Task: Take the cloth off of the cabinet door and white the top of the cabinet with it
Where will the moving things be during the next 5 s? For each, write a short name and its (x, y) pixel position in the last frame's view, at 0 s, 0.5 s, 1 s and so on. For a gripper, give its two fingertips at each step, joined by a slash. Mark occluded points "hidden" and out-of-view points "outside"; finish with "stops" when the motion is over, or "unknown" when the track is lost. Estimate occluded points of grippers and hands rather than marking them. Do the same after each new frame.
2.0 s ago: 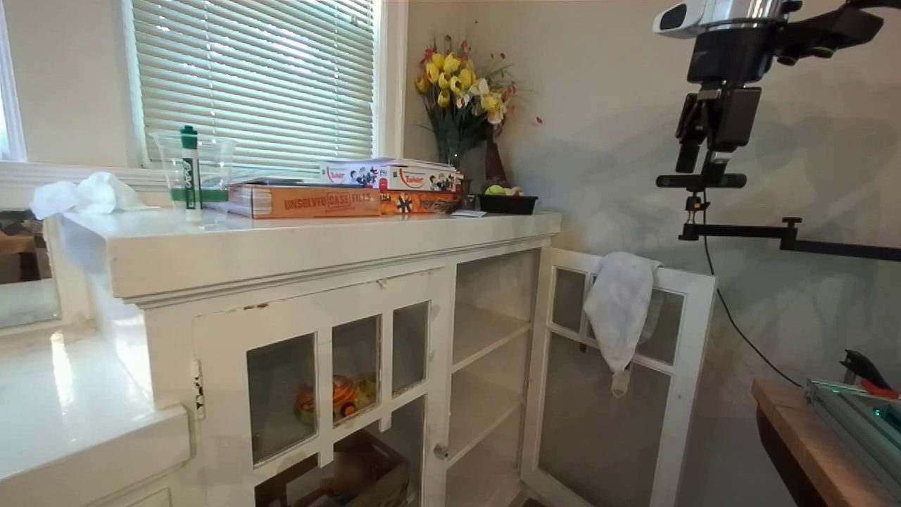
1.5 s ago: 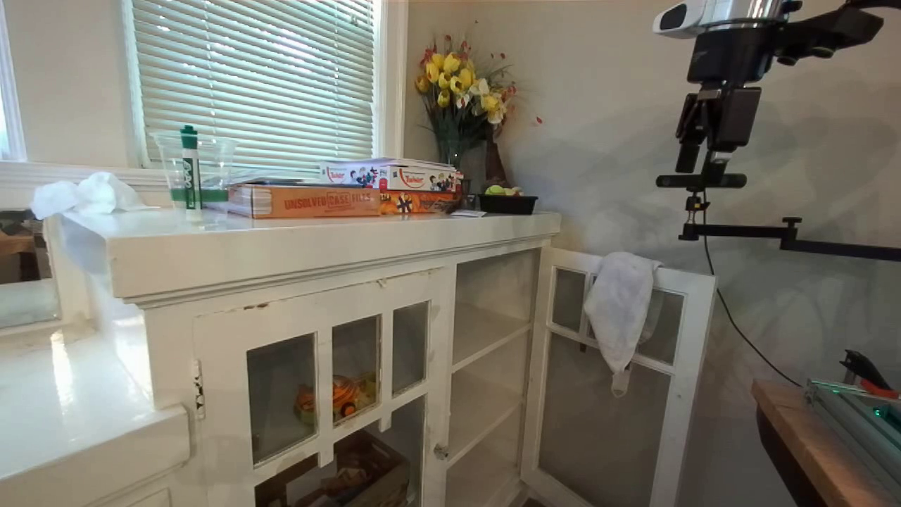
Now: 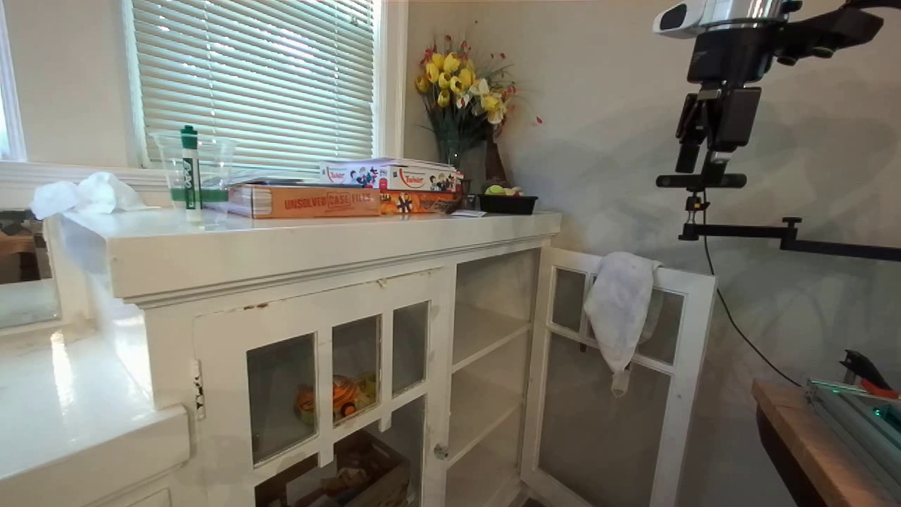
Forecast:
gripper: (684, 174)/(707, 184) (684, 174)/(707, 184) (683, 173)/(705, 182) (647, 169)/(649, 180) (630, 186)/(615, 201) (612, 194)/(594, 214) (608, 194)/(588, 215) (610, 204)/(585, 230) (603, 223)/(579, 248) (599, 235)/(577, 257) (606, 237)/(583, 259)

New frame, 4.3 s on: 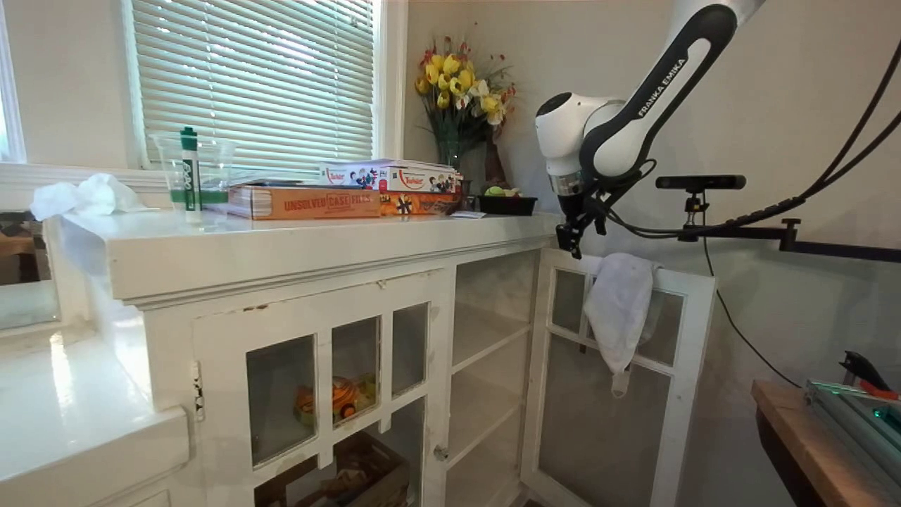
gripper: (600, 234)/(578, 257) (600, 235)/(578, 257) (618, 239)/(595, 262) (623, 251)/(602, 274) (619, 249)/(602, 272) (616, 253)/(601, 277) (622, 250)/(605, 274) (629, 254)/(610, 280) (647, 259)/(625, 285) (647, 254)/(625, 278) (642, 256)/(624, 277)

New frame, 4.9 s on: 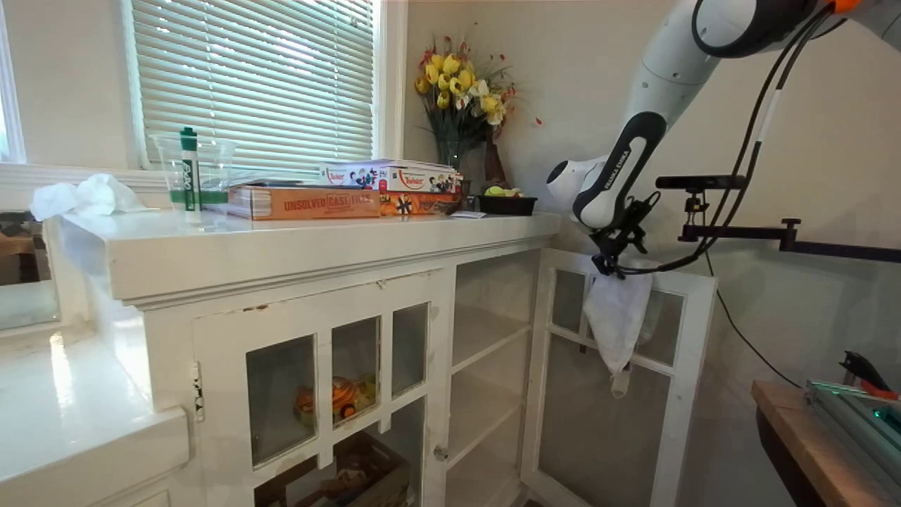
white cloth: (621, 310) (624, 307) (621, 301) (586, 271) (562, 215) (555, 201) (519, 186) (476, 168) (445, 161) (431, 169) (417, 179)
gripper: (643, 253)/(622, 277) (640, 262)/(630, 274) (628, 260)/(625, 263) (591, 234)/(588, 237) (573, 180)/(570, 182) (569, 150)/(566, 152) (557, 155)/(553, 156) (488, 140)/(486, 140) (436, 102)/(434, 102) (437, 109)/(435, 109) (426, 151)/(424, 151)

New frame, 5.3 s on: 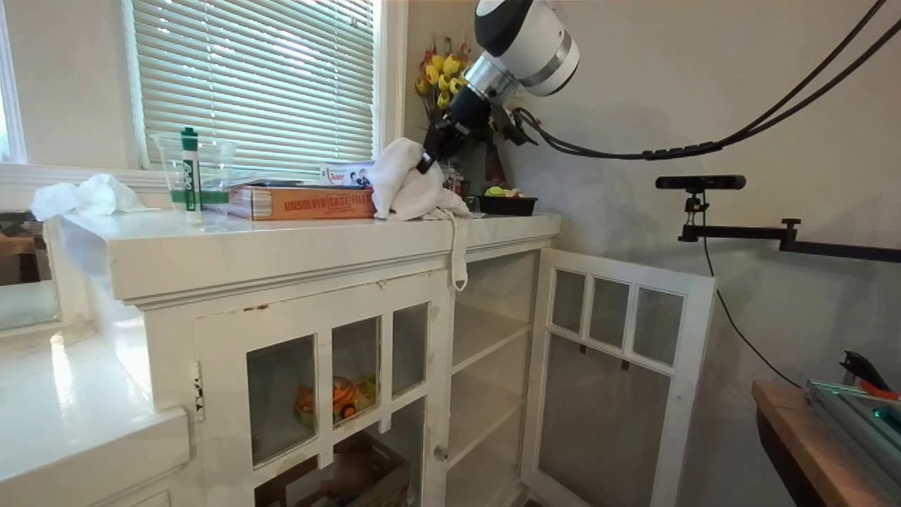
white cloth: (414, 189) (417, 199) (404, 202) (370, 197) (352, 202) (379, 215) (421, 218) (445, 221) (406, 217) (371, 215) (387, 217)
gripper: (424, 173)/(420, 172) (426, 199)/(422, 198) (412, 208)/(409, 206) (343, 170)/(340, 168) (341, 180)/(339, 178) (368, 203)/(367, 202) (409, 213)/(407, 213) (443, 213)/(441, 213) (394, 207)/(392, 208) (337, 199)/(336, 199) (380, 211)/(379, 212)

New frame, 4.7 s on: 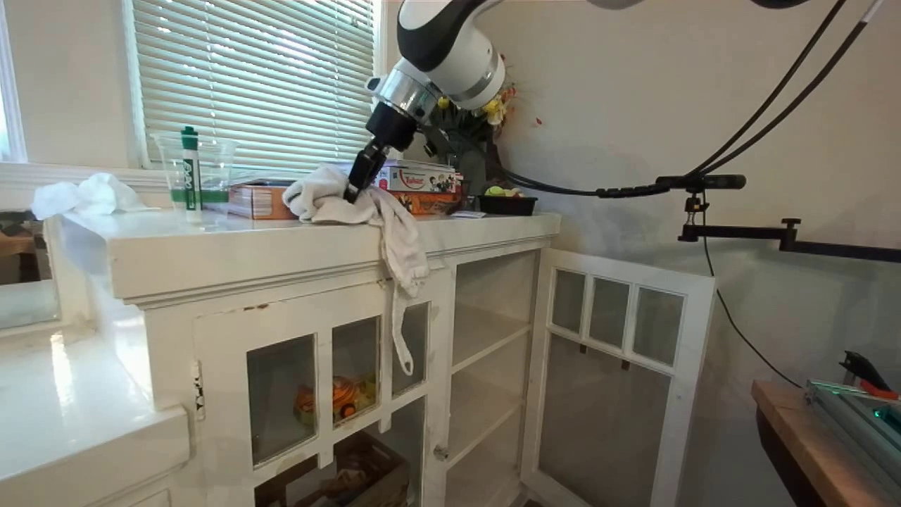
white cloth: (363, 215) (400, 217) (436, 219) (409, 216) (371, 193) (352, 122) (327, 75) (309, 106) (308, 149) (307, 166) (307, 166)
gripper: (347, 205)/(346, 205) (397, 212)/(396, 212) (428, 212)/(427, 212) (381, 205)/(379, 206) (358, 173)/(357, 174) (352, 69)/(351, 71) outside (320, 61)/(317, 62) (334, 70)/(322, 68) (373, 76)/(359, 57) (413, 111)/(397, 83)

